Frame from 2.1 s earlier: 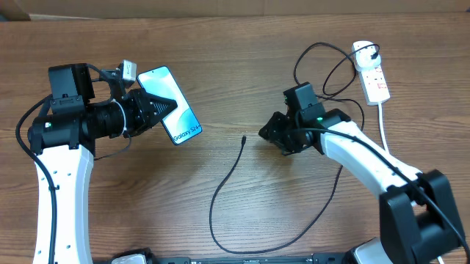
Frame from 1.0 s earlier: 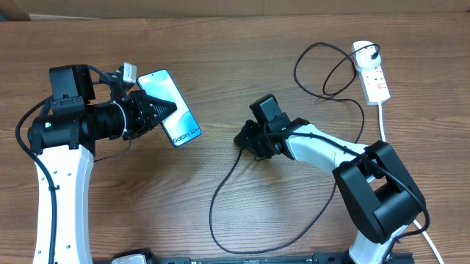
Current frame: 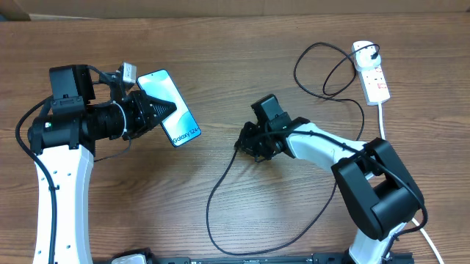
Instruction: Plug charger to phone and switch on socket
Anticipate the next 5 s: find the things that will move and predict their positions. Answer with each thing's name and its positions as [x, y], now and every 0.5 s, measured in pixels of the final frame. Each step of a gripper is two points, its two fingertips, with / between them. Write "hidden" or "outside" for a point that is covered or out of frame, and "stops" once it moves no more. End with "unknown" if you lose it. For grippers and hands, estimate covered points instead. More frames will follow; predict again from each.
Galaxy smartphone: [169, 108] [170, 108] [172, 99] [177, 85] [181, 75] [184, 77] [187, 79] [187, 79] [187, 79] [190, 81] [193, 81]
black charger cable plug: [238, 144] [239, 147] [223, 150] [214, 146] [210, 140] [209, 135] [210, 128] [209, 126] stops
robot's left gripper: [173, 108]/[173, 108] [174, 108]/[174, 108] [175, 101]/[175, 101] [181, 73]/[181, 73] [185, 76]/[185, 76] [188, 78]/[188, 78] [190, 79]/[190, 79] [190, 79]/[190, 79] [190, 79]/[190, 79] [196, 81]/[196, 81] [196, 81]/[196, 81]
robot's right gripper: [238, 146]/[238, 146] [239, 146]/[239, 146] [223, 159]/[223, 159] [215, 153]/[215, 153] [213, 147]/[213, 147] [211, 142]/[211, 142] [212, 135]/[212, 135] [211, 132]/[211, 132] [211, 131]/[211, 131] [207, 133]/[207, 133] [210, 130]/[210, 130]

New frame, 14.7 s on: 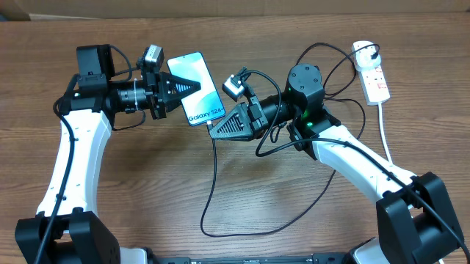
Galaxy smartphone: [196, 89] [196, 89] [198, 89] [199, 89] [199, 89] [192, 87] [186, 85] [176, 95] [188, 108] [216, 110] [229, 109]
black charger cable plug: [210, 127] [211, 126] [212, 126] [213, 127] [214, 126] [209, 123] [205, 119] [196, 128] [202, 142] [223, 144] [235, 141]
robot's left gripper: [199, 88]/[199, 88] [200, 88]/[200, 88] [200, 88]/[200, 88] [203, 89]/[203, 89] [204, 90]/[204, 90] [205, 90]/[205, 90] [193, 85]/[193, 85] [178, 97]/[178, 97] [187, 108]/[187, 108] [222, 111]/[222, 111] [235, 98]/[235, 98]
robot's right gripper: [212, 134]/[212, 134] [213, 133]/[213, 133] [213, 133]/[213, 133] [215, 133]/[215, 133] [216, 132]/[216, 132] [216, 128]/[216, 128] [218, 119]/[218, 126] [216, 119]/[218, 128] [215, 115]/[220, 125] [247, 112]/[256, 127] [274, 128]/[295, 142]

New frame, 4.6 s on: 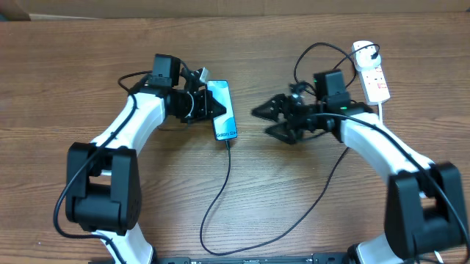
Galaxy smartphone: [222, 110] [231, 109] [239, 108] [244, 108] stops
black charger cable plug: [228, 144] [237, 141] [246, 138] stops
robot's left gripper: [225, 110]/[225, 110] [236, 97]/[237, 97] [242, 101]/[243, 100] [240, 107]/[243, 106] [231, 111]/[235, 108] [220, 113]/[224, 110] [138, 99]/[171, 83] [114, 148]/[154, 134] [115, 170]/[156, 155] stops
robot's right gripper: [256, 116]/[268, 131] [275, 129]/[296, 142] [275, 129]/[296, 143] [275, 130]/[297, 144] [274, 129]/[298, 144] [277, 135]/[301, 150] [294, 113]/[327, 127] [340, 115]/[377, 138] [373, 86]/[408, 115] [399, 73]/[426, 99] [408, 53]/[434, 77]

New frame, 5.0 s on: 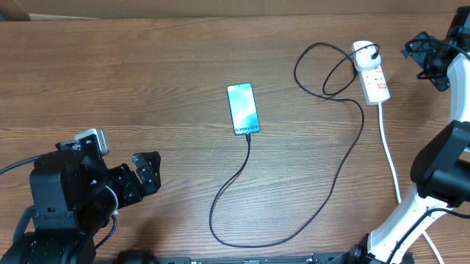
robot's right gripper: [408, 53]/[434, 77] [394, 71]/[420, 91] [383, 68]/[409, 87] [383, 69]/[408, 90] [381, 71]/[406, 91] [380, 71]/[405, 91] [380, 71]/[405, 91] [380, 71]/[404, 91] [378, 71]/[403, 90] [385, 70]/[404, 93] [384, 70]/[404, 93]

